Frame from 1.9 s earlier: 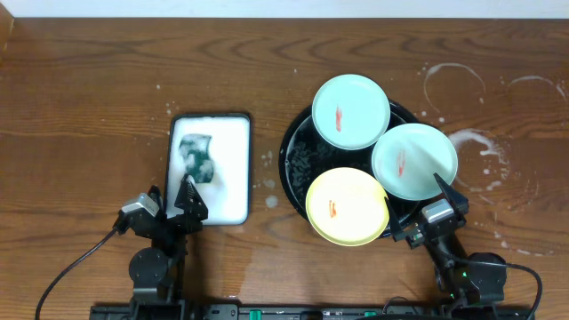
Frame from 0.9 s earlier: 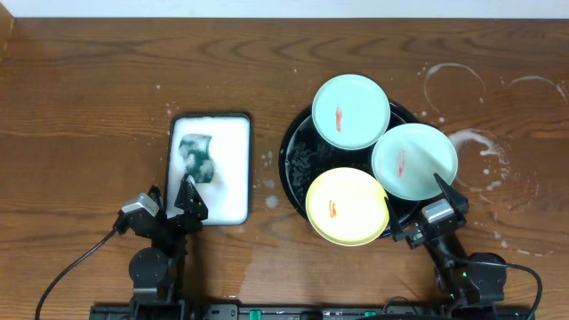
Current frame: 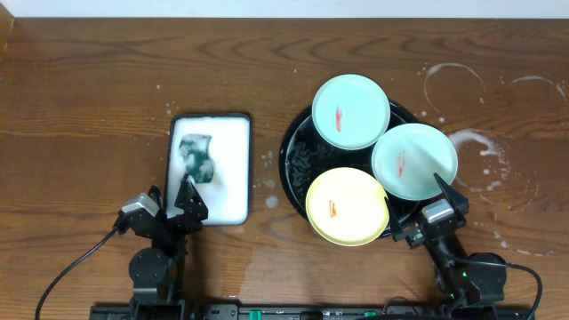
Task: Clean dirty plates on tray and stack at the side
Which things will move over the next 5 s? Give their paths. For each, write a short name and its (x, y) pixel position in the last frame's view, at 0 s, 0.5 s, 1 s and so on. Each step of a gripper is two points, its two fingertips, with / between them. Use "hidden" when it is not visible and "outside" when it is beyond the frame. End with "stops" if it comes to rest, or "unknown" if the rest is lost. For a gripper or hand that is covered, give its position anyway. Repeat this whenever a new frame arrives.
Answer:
robot's left gripper: (156, 187)/(187, 177) (156, 186)/(187, 177) (164, 175)/(198, 171) (159, 144)/(198, 132) (179, 164)/(212, 153) (186, 158)/(212, 154) (199, 158)/(201, 157) (183, 152)/(210, 148) (193, 171)/(207, 168) (190, 175)/(215, 170) (190, 160)/(207, 156)
robot's right gripper: (387, 197)/(433, 176) (387, 197)/(433, 176) (394, 190)/(445, 167) (392, 142)/(438, 122) (365, 135)/(399, 126) (357, 142)/(387, 132) stops

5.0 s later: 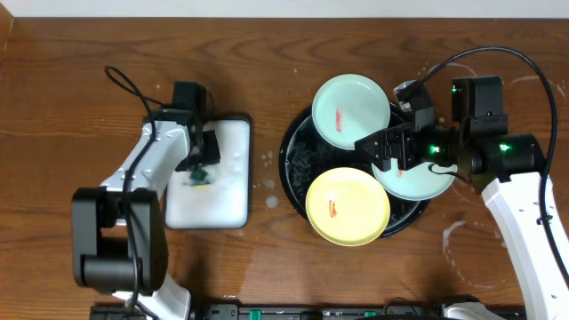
green and yellow sponge: (198, 163) (199, 163) (198, 153) (206, 158) (212, 159) (253, 152) (325, 167) (343, 180) (332, 172) (348, 175) (318, 169)
yellow plate: (348, 206) (348, 206) (348, 206) (348, 206) (343, 201) (341, 183) (342, 181) (344, 184) (339, 180) stops
mint green plate: (414, 162) (414, 162) (414, 162) (414, 162) (414, 162) (419, 156) (419, 154) (420, 151) (419, 158) stops
mint green plate: (351, 111) (351, 111) (351, 111) (351, 111) (351, 111) (352, 109) (353, 108) (351, 108) (358, 106) stops
robot's left gripper: (190, 160)/(207, 156) (197, 164)/(199, 163) (194, 145)/(196, 144) (205, 150)/(207, 149) (211, 152)/(213, 151) (255, 147)/(258, 147) (328, 166)/(330, 166) (341, 181)/(343, 180) (319, 168)/(321, 168) (349, 175)/(351, 175) (315, 166)/(318, 166)
robot's right gripper: (357, 145)/(386, 135) (357, 145)/(386, 135) (372, 145)/(399, 141) (379, 201)/(396, 202) (380, 198)/(380, 198) (380, 178)/(380, 178) (381, 178)/(381, 178) (382, 181)/(382, 181) (376, 181)/(376, 181) stops

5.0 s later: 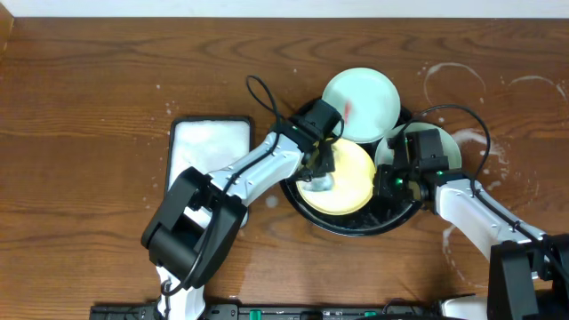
green and yellow sponge: (318, 169) (311, 155) (231, 146) (201, 175) (201, 174) (200, 174) (200, 174) (204, 182) stops
yellow plate: (336, 177) (334, 174) (334, 177) (338, 182) (337, 182) (337, 182) (336, 182) (346, 167) (348, 166) (346, 160) (346, 155)
robot's left gripper: (315, 166)/(318, 166) (306, 154)/(308, 154) (222, 140)/(225, 140) (195, 170)/(197, 169) (194, 168)/(199, 166) (194, 168)/(200, 166) (194, 168)/(200, 166) (185, 171)/(210, 163) stops
robot's right gripper: (376, 181)/(376, 181) (374, 180)/(374, 180) (376, 178)/(376, 178) (384, 165)/(384, 165) (372, 184)/(382, 185) (375, 180)/(379, 180) (372, 176)/(372, 176) (387, 162)/(387, 162) (385, 151)/(385, 151) (368, 135)/(368, 135) (365, 134)/(365, 134)

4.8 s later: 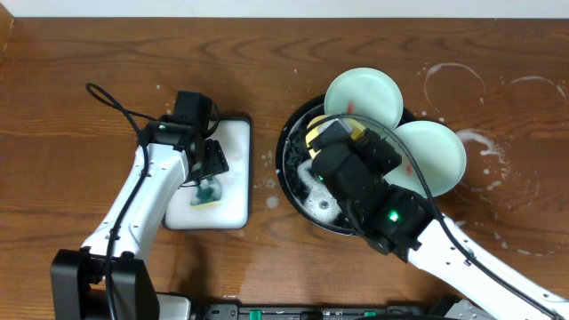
yellow plate: (345, 155) (347, 156) (349, 158) (349, 158) (349, 158) (351, 157) (354, 156) (349, 158) (357, 154) (417, 152) (478, 150)
robot's right gripper: (368, 132)/(368, 132) (367, 133)/(367, 133) (368, 133)/(368, 133) (368, 133)/(368, 133) (368, 133)/(368, 133) (381, 135)/(381, 135) (384, 138)/(384, 138) (370, 137)/(370, 137) (373, 136)/(373, 136) (389, 135)/(389, 135) (502, 134)/(502, 134)

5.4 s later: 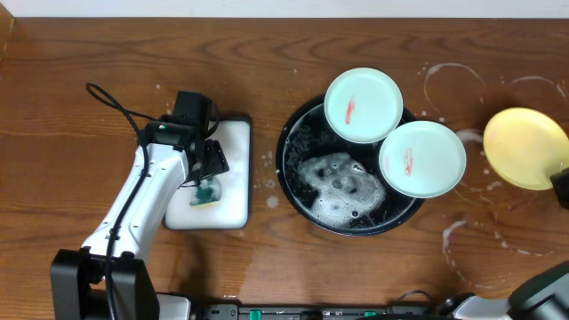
yellow plate: (527, 148) (518, 166) stops
mint green plate: (423, 159) (423, 159) (423, 159) (420, 162) (412, 168) (410, 170) (410, 170) (400, 167) (350, 172) (345, 176) (345, 176)
mint green plate: (364, 105) (364, 105) (364, 105) (363, 105) (363, 105) (363, 105) (363, 105) (353, 101) stops
robot's right gripper: (561, 181)/(561, 181) (527, 144)/(537, 159) (459, 147)/(481, 154) (465, 157)/(465, 157) (448, 163)/(448, 163) (427, 151)/(450, 153) (443, 159)/(460, 161) (440, 169)/(440, 169) (388, 163)/(388, 163) (378, 173)/(382, 173) (380, 166)/(380, 166)

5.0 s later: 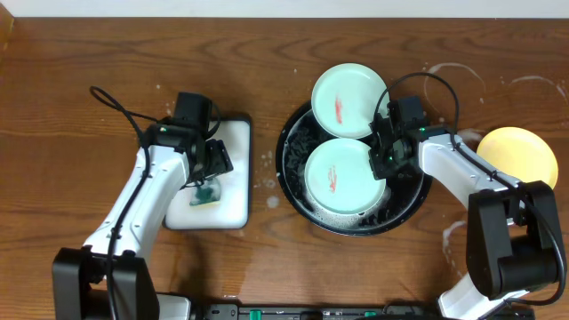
green and yellow sponge: (204, 184) (204, 181) (210, 175) (254, 149) (328, 164) (322, 167) (323, 165) (350, 172) (325, 179) (324, 156) (288, 133)
mint green plate: (345, 176) (345, 176) (345, 176) (345, 176) (345, 175) (342, 174) (340, 173) (341, 173) (338, 172) stops
mint green plate: (350, 101) (350, 101) (350, 101) (351, 101) (353, 100) (355, 100) (358, 100) (358, 100) (363, 100) (376, 102) (374, 101)
robot's left gripper: (187, 172)/(220, 161) (199, 176)/(203, 175) (202, 175)/(205, 174) (260, 135)/(263, 135) (343, 166)/(345, 165) (333, 167)/(336, 166) (322, 161)/(325, 161) (353, 172)/(355, 172) (321, 176)/(324, 175) (318, 147)/(320, 148) (287, 121)/(289, 121)

